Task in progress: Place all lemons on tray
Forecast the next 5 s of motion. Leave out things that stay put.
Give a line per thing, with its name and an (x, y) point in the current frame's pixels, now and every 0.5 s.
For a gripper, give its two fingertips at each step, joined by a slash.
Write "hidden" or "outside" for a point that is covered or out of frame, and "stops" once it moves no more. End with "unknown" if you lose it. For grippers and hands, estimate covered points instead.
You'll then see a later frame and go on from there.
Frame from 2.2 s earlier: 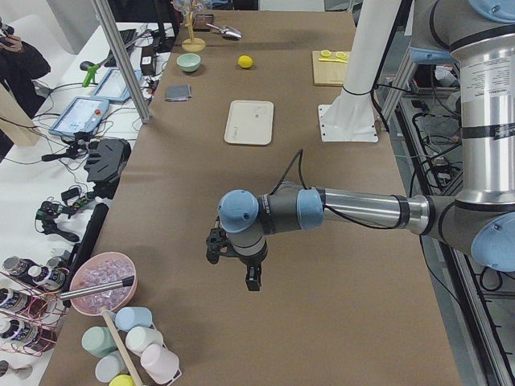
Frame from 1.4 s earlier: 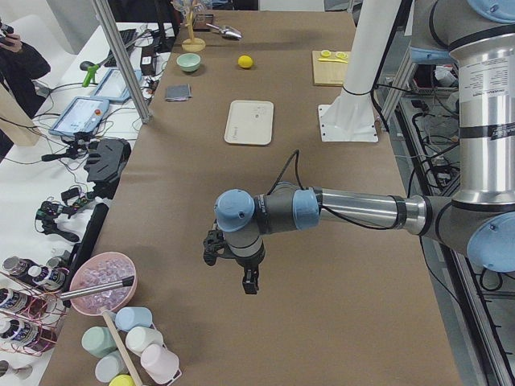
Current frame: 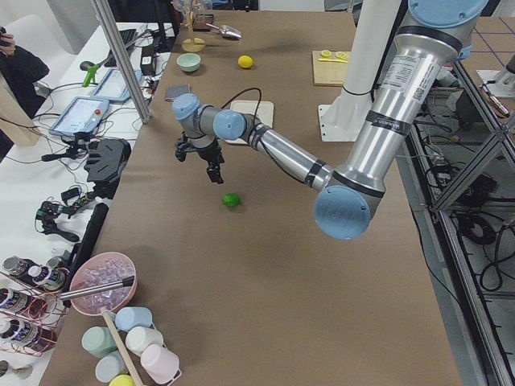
green lime: (232, 199) (232, 199) (232, 199) (232, 199) (231, 195) (231, 189) (231, 175) (230, 160) (227, 146) (224, 132) (224, 121)
left gripper: (216, 182)/(220, 183) (217, 191)/(222, 192) (218, 201)/(224, 200) (223, 205)/(229, 202) (225, 201)/(231, 197) (226, 194)/(232, 189) (226, 181)/(232, 175) (226, 165)/(231, 160) (224, 151)/(228, 145) (222, 136)/(226, 131) (222, 125)/(226, 120)
right gripper: outside outside (239, 44)/(239, 41) (242, 55)/(242, 52) (243, 60)/(244, 57) (243, 64)/(244, 59) (243, 65)/(244, 60) (242, 66)/(243, 62) (240, 73)/(241, 68) (238, 79)/(239, 75) (239, 86)/(239, 82)

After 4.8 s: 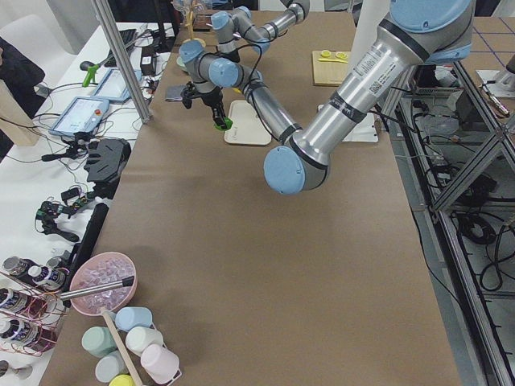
green lime: (223, 124) (225, 118) (227, 111) (230, 109) (235, 115) (241, 121) (244, 126) (246, 129) hidden hidden (247, 129)
left gripper: (221, 128)/(225, 123) (224, 121)/(227, 117) (226, 115)/(229, 110) (229, 112)/(232, 107) (235, 118)/(237, 113) (240, 124)/(242, 119) (244, 128)/(245, 123) (247, 130)/(246, 125) (241, 148)/(240, 143) (229, 175)/(228, 170) (230, 214)/(229, 209)
right gripper: (237, 83)/(238, 79) (240, 90)/(241, 86) (243, 97)/(244, 93) (243, 97)/(243, 93) (234, 77)/(235, 73) (225, 57)/(226, 54) (226, 42)/(227, 39) (235, 29)/(236, 27) outside outside outside

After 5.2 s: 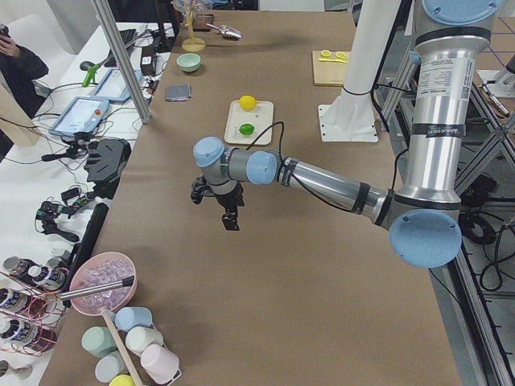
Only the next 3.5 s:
left gripper: (232, 230)/(232, 225) (244, 259)/(244, 254) (255, 287)/(256, 283) (258, 293)/(260, 288) (258, 289)/(259, 285) (257, 285)/(258, 281) stops

